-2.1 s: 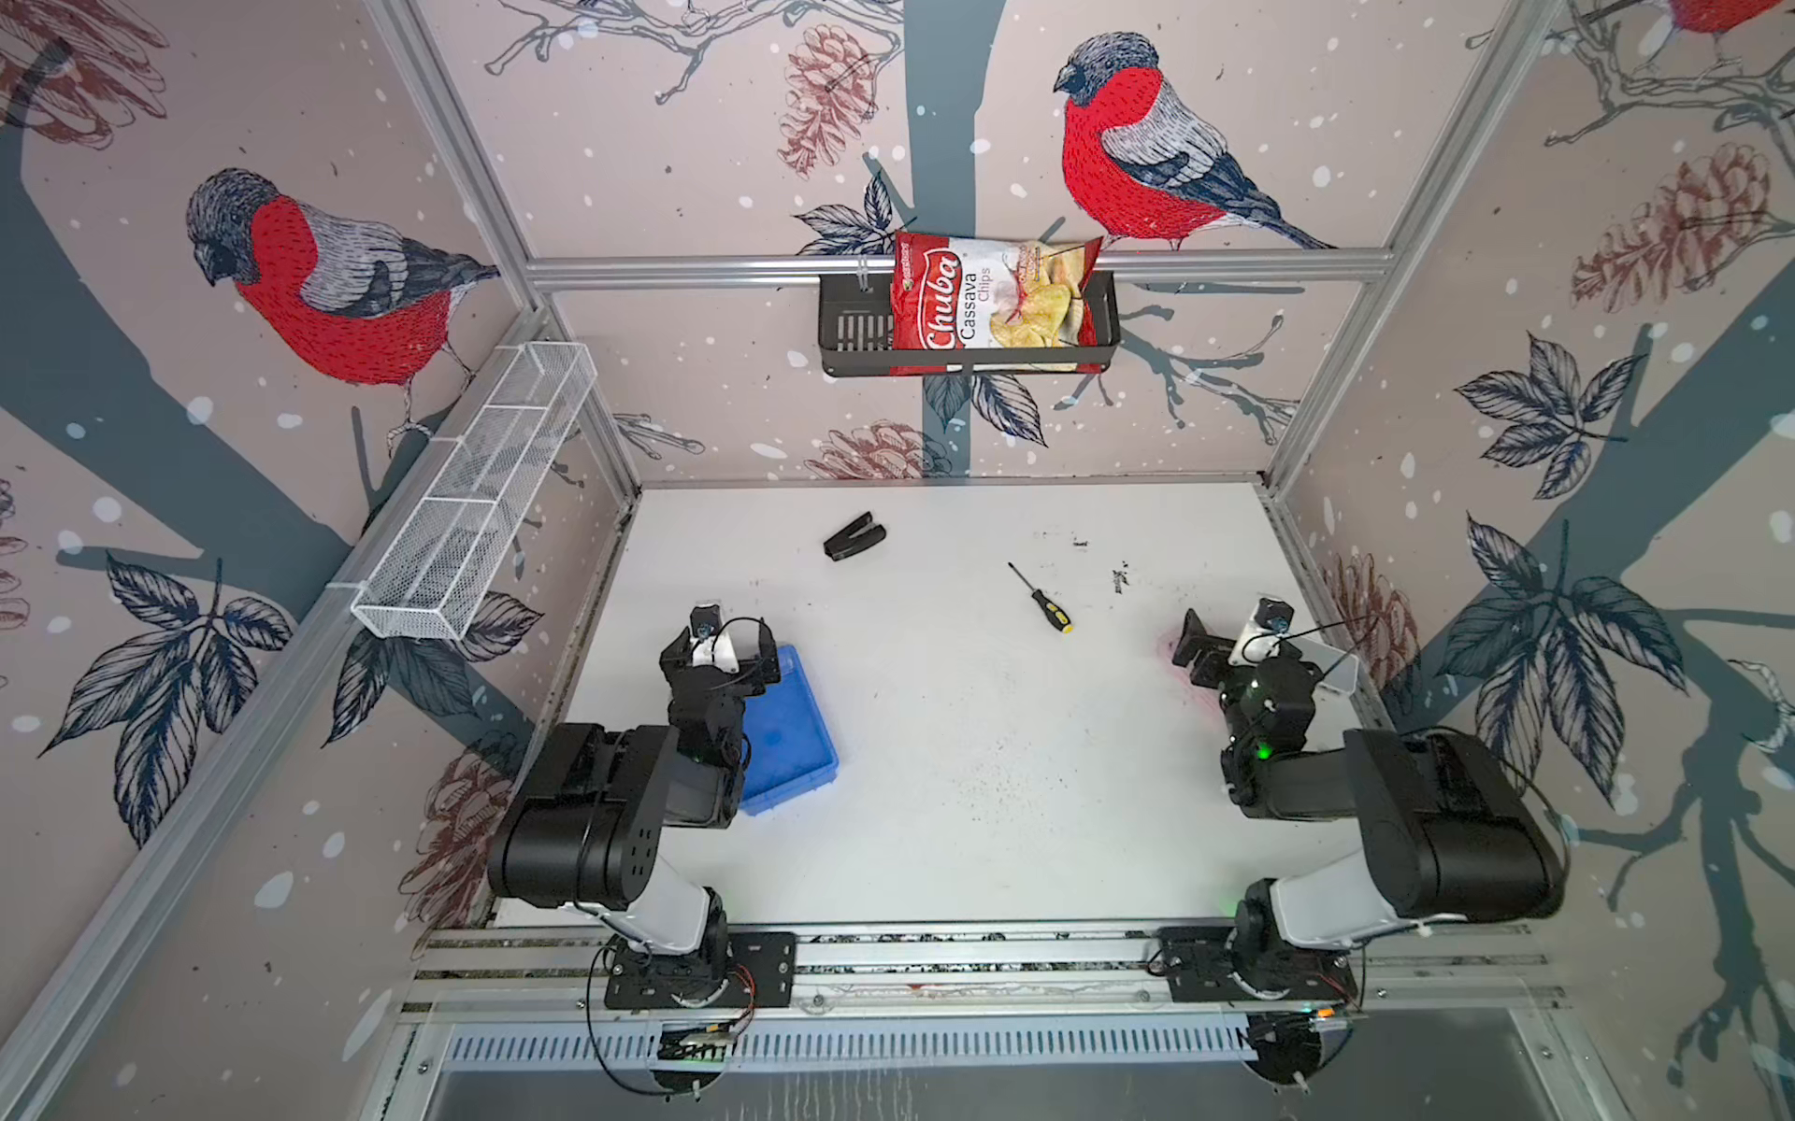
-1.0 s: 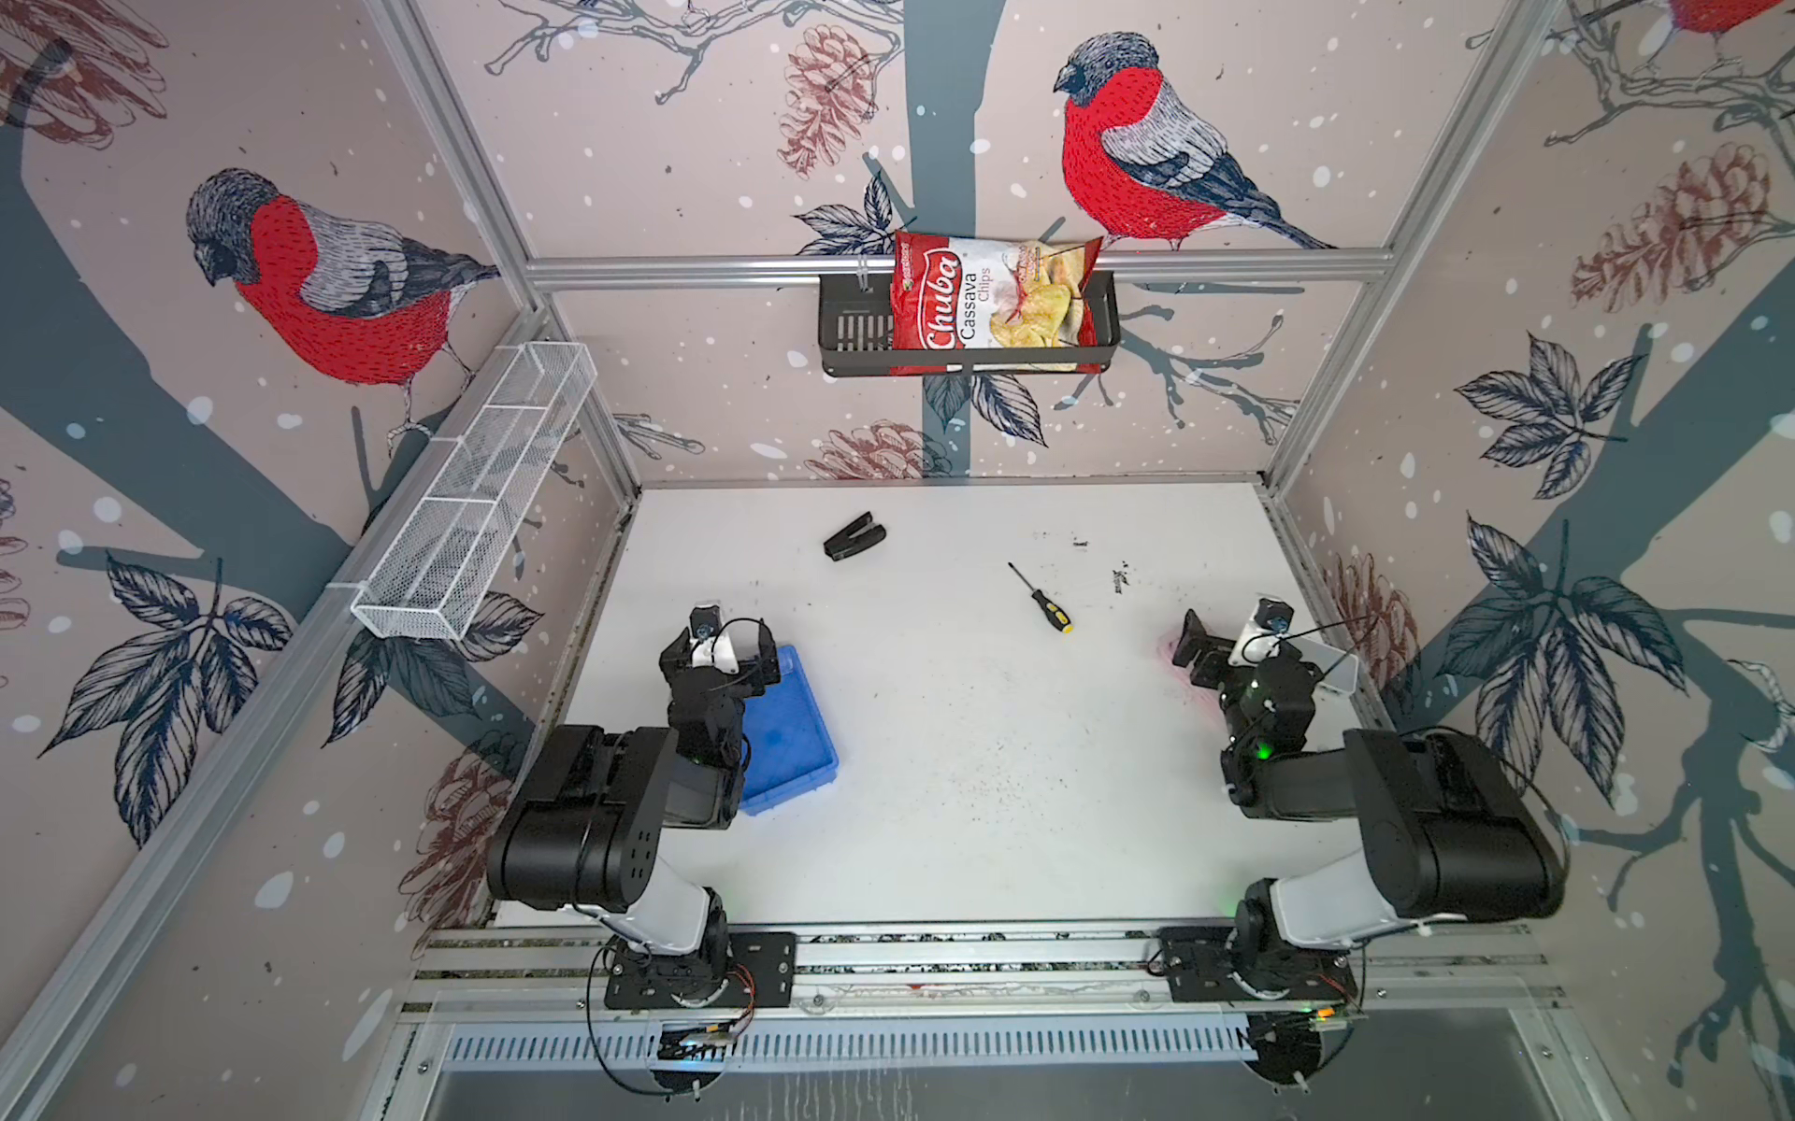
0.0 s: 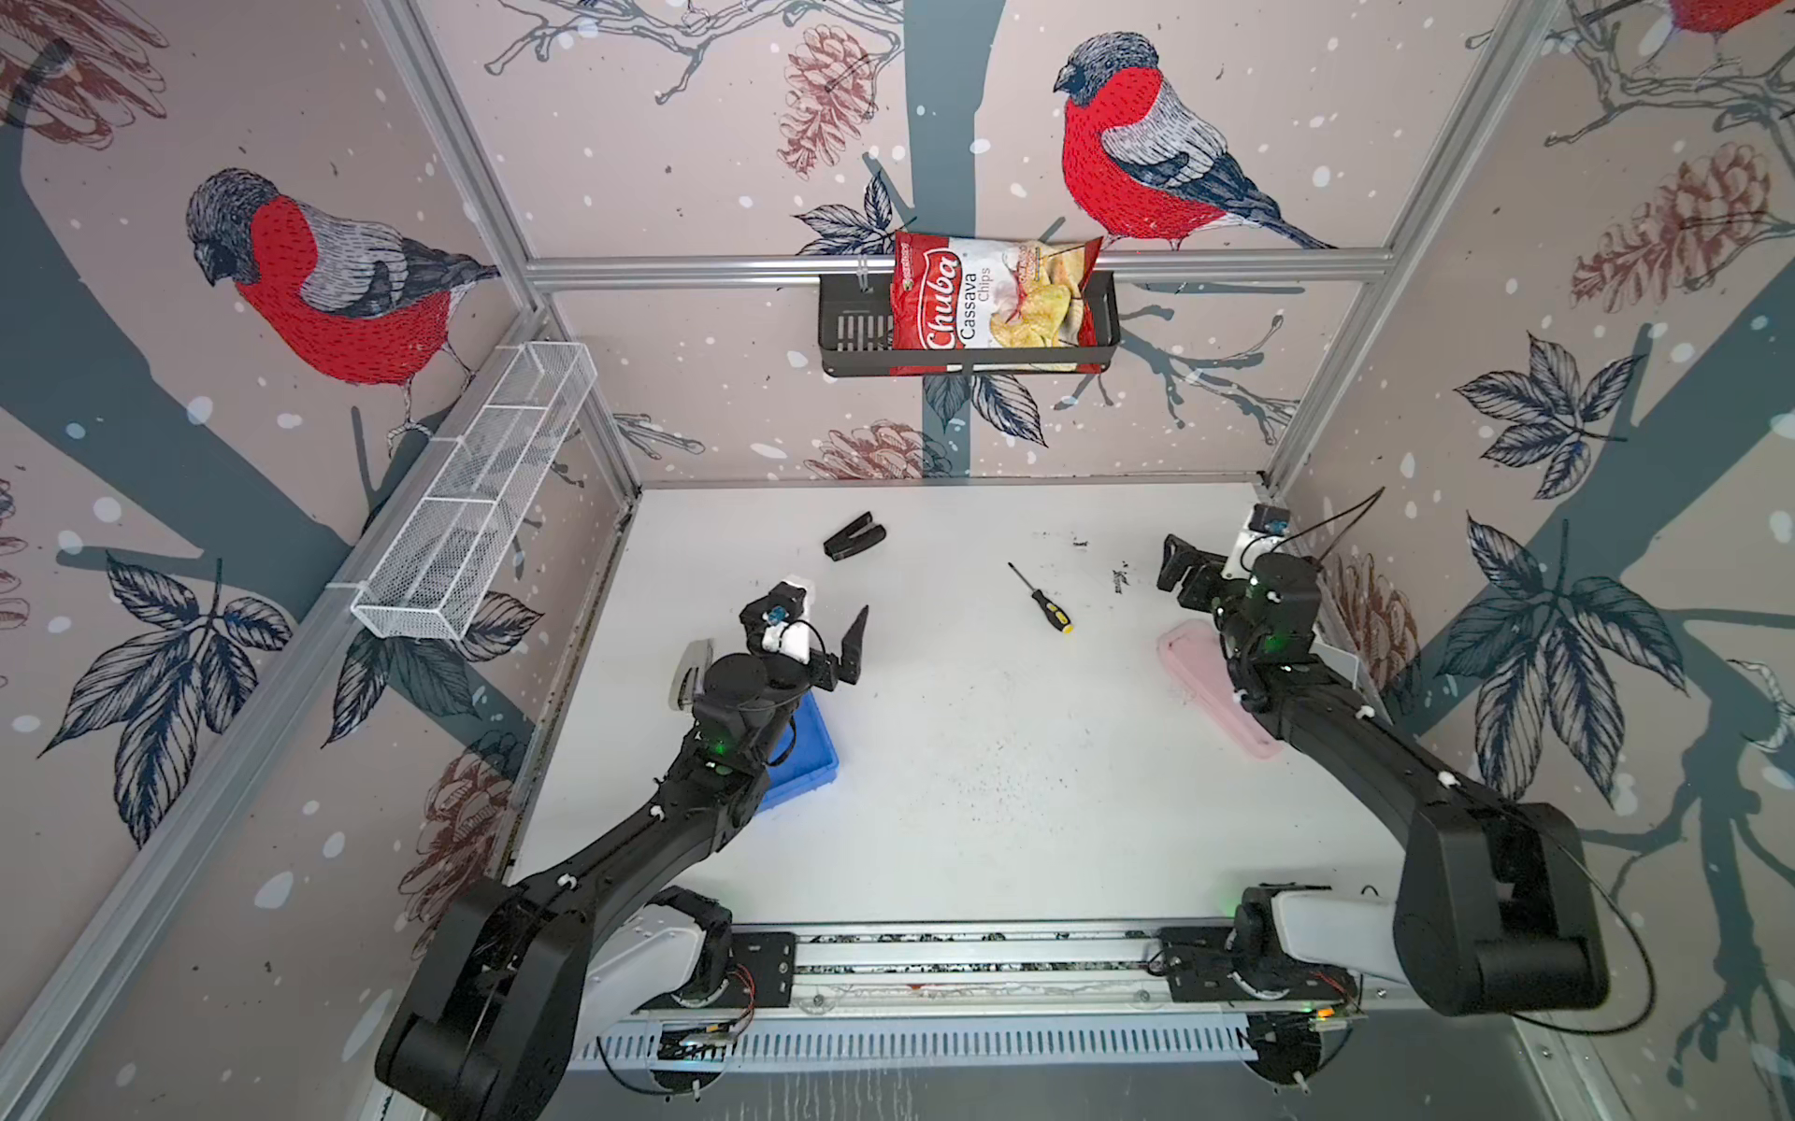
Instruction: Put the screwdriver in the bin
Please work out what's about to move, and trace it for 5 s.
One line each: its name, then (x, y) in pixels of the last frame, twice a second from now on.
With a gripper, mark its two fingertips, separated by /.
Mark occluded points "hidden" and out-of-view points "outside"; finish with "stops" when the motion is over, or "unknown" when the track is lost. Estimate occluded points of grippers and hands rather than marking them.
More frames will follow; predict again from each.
black and yellow screwdriver: (1043, 600) (1043, 600) (1043, 600) (1043, 600) (1043, 600) (1045, 598) (1049, 592) (1053, 566) (1036, 529) (979, 521) (939, 535)
left gripper: (768, 589)/(867, 605) (849, 629)/(931, 669) (889, 644)/(962, 695) (906, 652)/(974, 707) (909, 653)/(975, 709) (909, 653)/(973, 709) (908, 651)/(973, 707) (904, 625)/(974, 676) (878, 585)/(941, 605) (884, 553)/(934, 560) (898, 540)/(934, 544)
right gripper: (1167, 535)/(1254, 546) (1065, 555)/(1091, 599) (1021, 576)/(1070, 597) (1027, 612)/(1073, 596) (1037, 621)/(1071, 598) (1042, 618)/(1068, 601) (1047, 612)/(1066, 601) (1054, 587)/(1071, 578) (1040, 558)/(1057, 549) (990, 557)/(1007, 544) (954, 571)/(969, 555)

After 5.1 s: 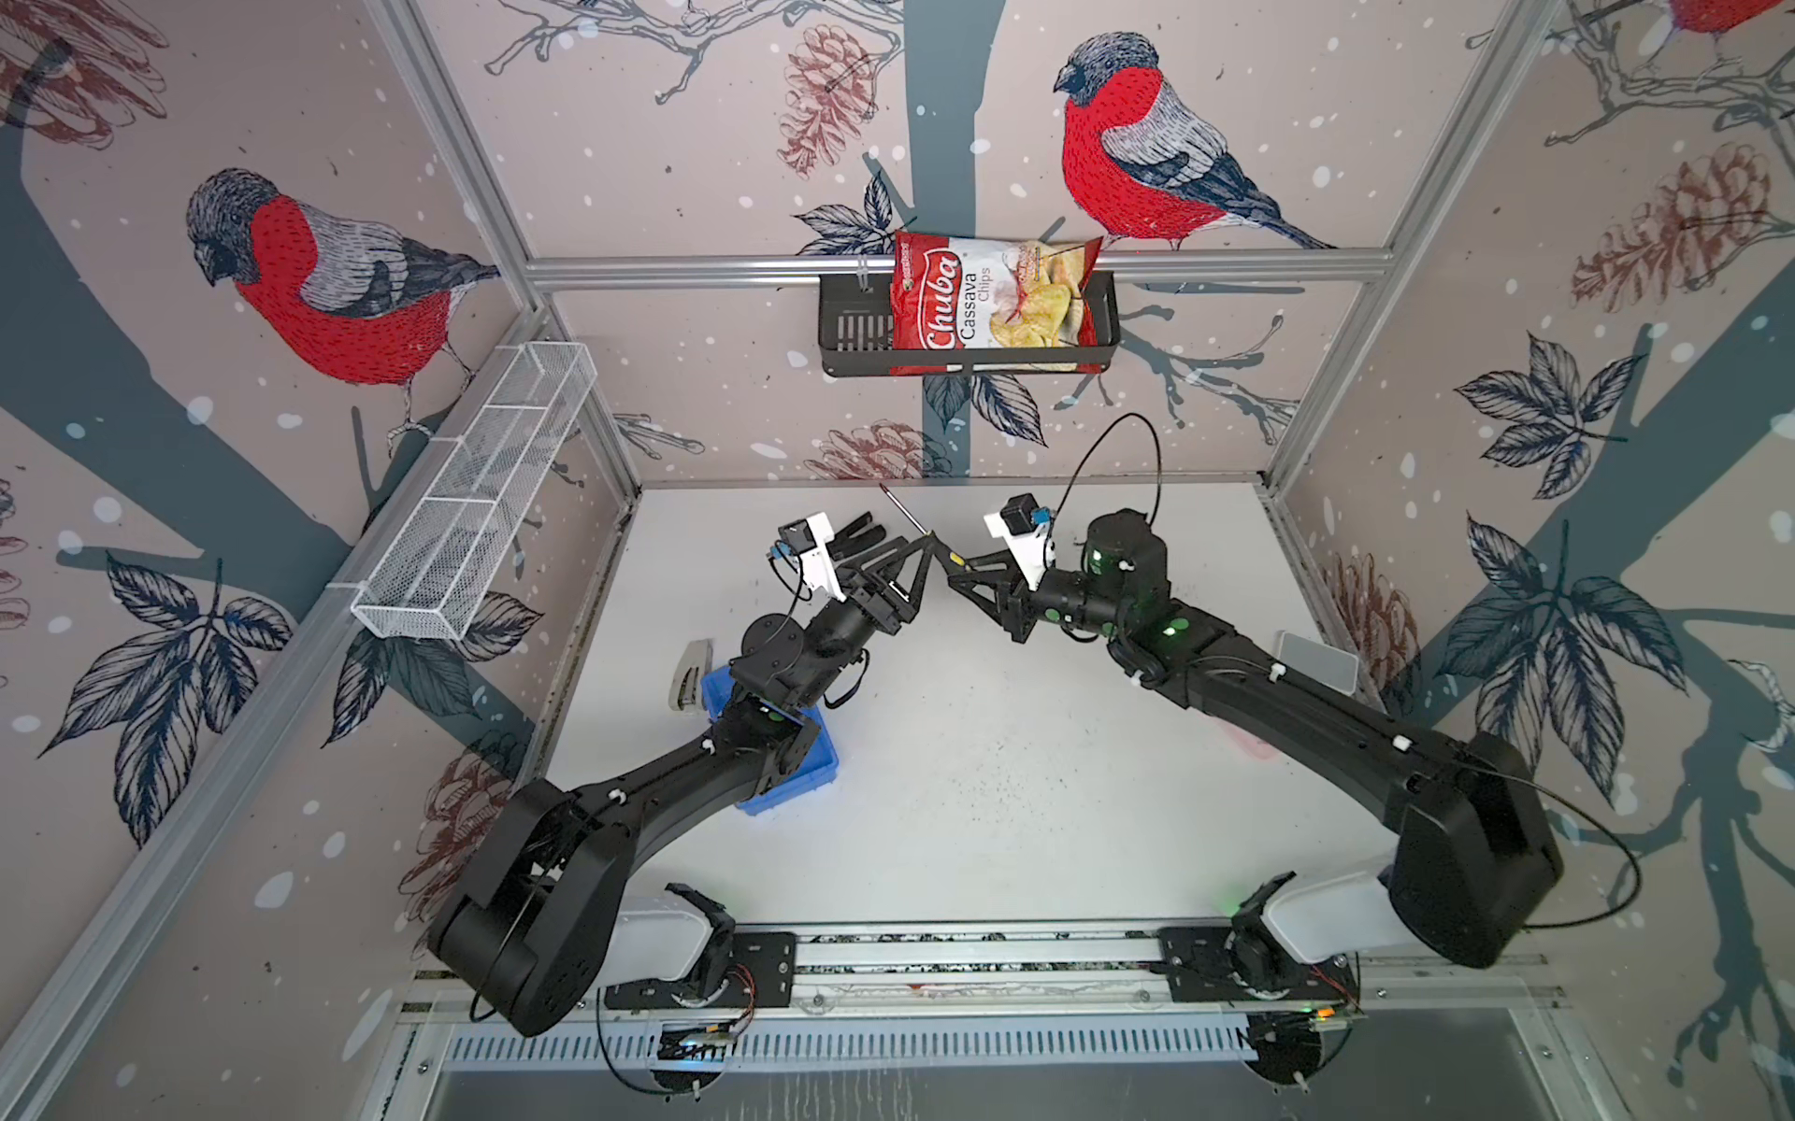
black and yellow screwdriver: (931, 538) (920, 535) (915, 537) (906, 542) (891, 554) (856, 590) (830, 614) hidden (777, 727) (782, 737) (787, 737)
left gripper: (900, 538)/(934, 541) (897, 535)/(927, 541) (901, 536)/(926, 542) (911, 540)/(925, 549) (898, 552)/(912, 561) (859, 586)/(873, 599) (816, 654)/(832, 663) (780, 715)/(799, 716) (768, 743)/(788, 743) (770, 749)/(793, 748) (756, 711)/(812, 707)
right gripper: (948, 575)/(962, 558) (939, 576)/(952, 559) (935, 579)/(946, 561) (930, 585)/(942, 565) (924, 602)/(943, 565) (894, 648)/(927, 572) (858, 694)/(893, 607) (854, 718)/(882, 629) (863, 727)/(885, 638) (872, 719)/(896, 629) (895, 687)/(925, 600)

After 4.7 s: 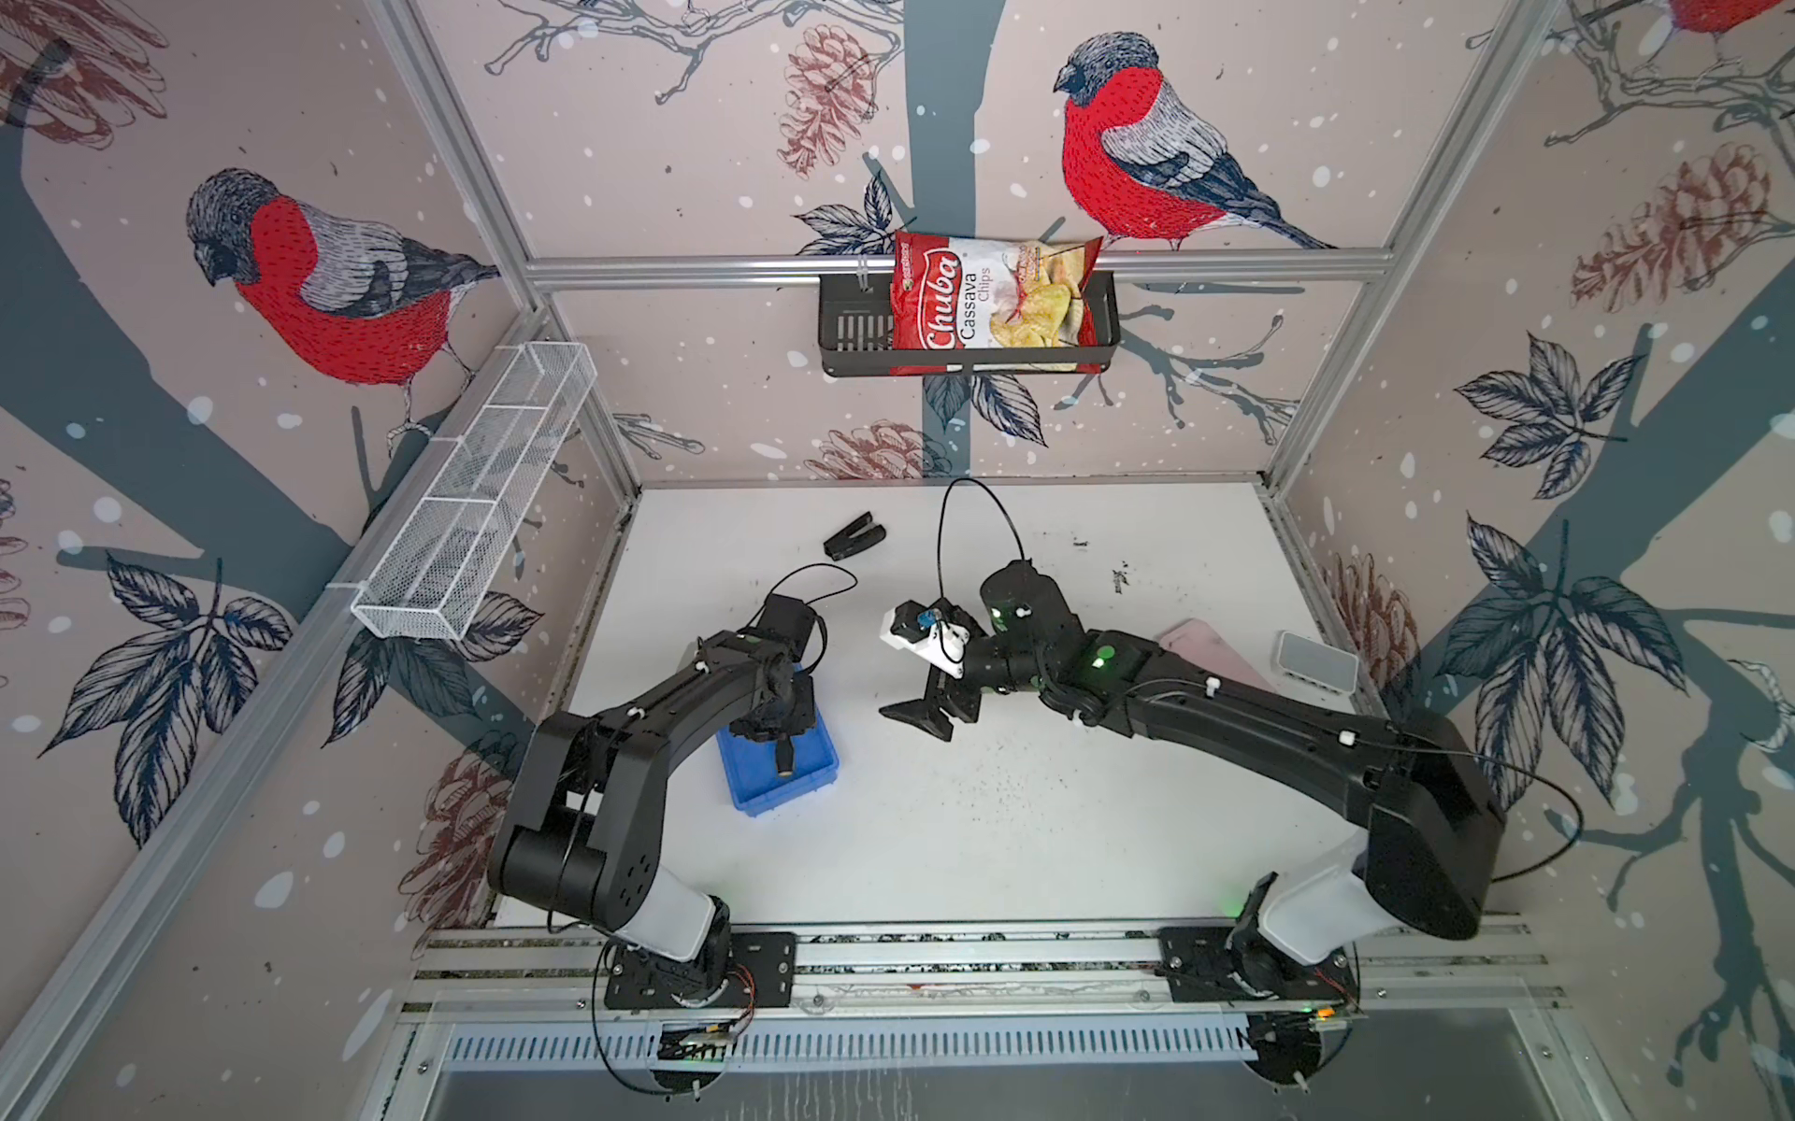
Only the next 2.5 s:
left gripper: (771, 748)/(796, 745) (746, 687)/(822, 681) (728, 624)/(810, 617) (689, 627)/(785, 617) (670, 643)/(769, 630) (668, 650)/(766, 633)
right gripper: (878, 712)/(903, 622) (906, 670)/(940, 586) (994, 620)/(1049, 568) (1129, 580)/(1206, 585) (1191, 605)/(1280, 620) (1189, 616)/(1281, 630)

